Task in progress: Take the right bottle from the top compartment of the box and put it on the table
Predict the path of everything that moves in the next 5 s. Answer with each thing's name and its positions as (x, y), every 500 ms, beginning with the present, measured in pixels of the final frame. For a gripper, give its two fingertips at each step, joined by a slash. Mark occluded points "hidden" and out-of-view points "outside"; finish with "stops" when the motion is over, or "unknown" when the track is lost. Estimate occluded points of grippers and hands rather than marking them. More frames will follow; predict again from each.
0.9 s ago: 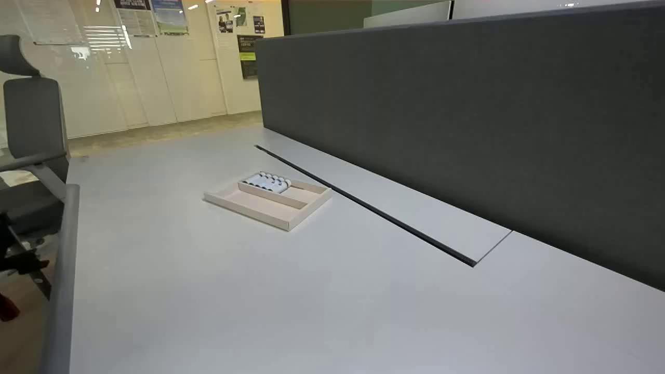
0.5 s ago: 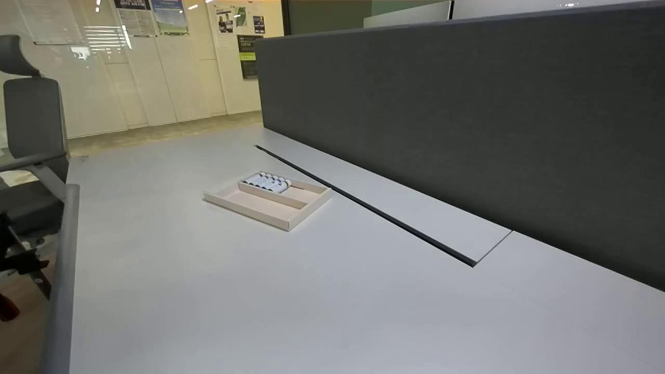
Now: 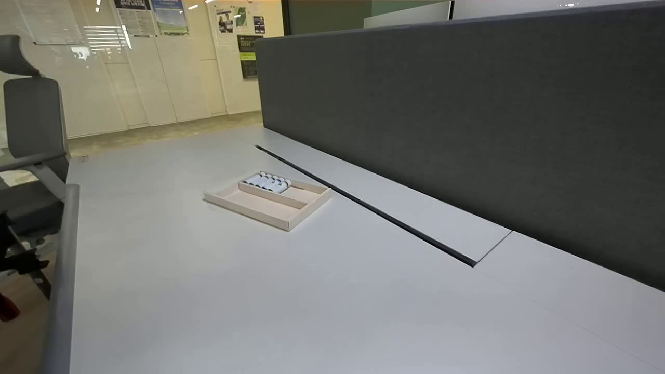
black robot gripper: outside (111, 35)/(146, 26) (149, 51)/(183, 43) (189, 69)/(223, 62) (230, 86)/(263, 80) (249, 115)/(282, 112) (268, 144)/(300, 143) (270, 160)/(301, 161) (271, 177)/(302, 178) (273, 182)/(303, 184) (274, 185)/(304, 188)

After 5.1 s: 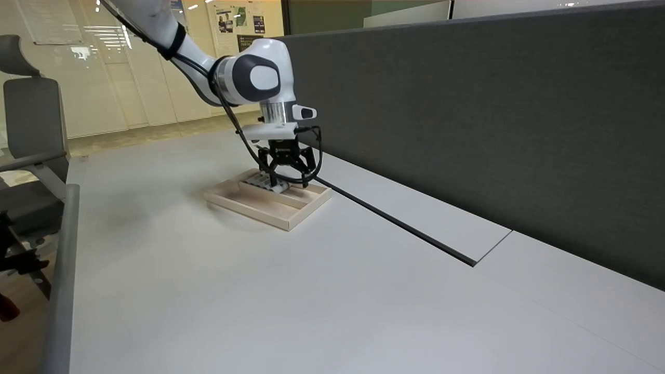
white bottle with black cap: (284, 187) (284, 187) (284, 187) (284, 188) (284, 189) (292, 182) (314, 160) (331, 154) (336, 179) (340, 205) (343, 227)
black robot gripper: (274, 186)/(304, 188) (275, 186)/(306, 188) (275, 187)/(306, 189) (274, 190)/(299, 194) (276, 192)/(293, 196) (286, 185)/(298, 189) (308, 162)/(320, 167) (324, 155)/(336, 160) (329, 180)/(342, 186) (335, 205)/(348, 211) (337, 227)/(351, 234)

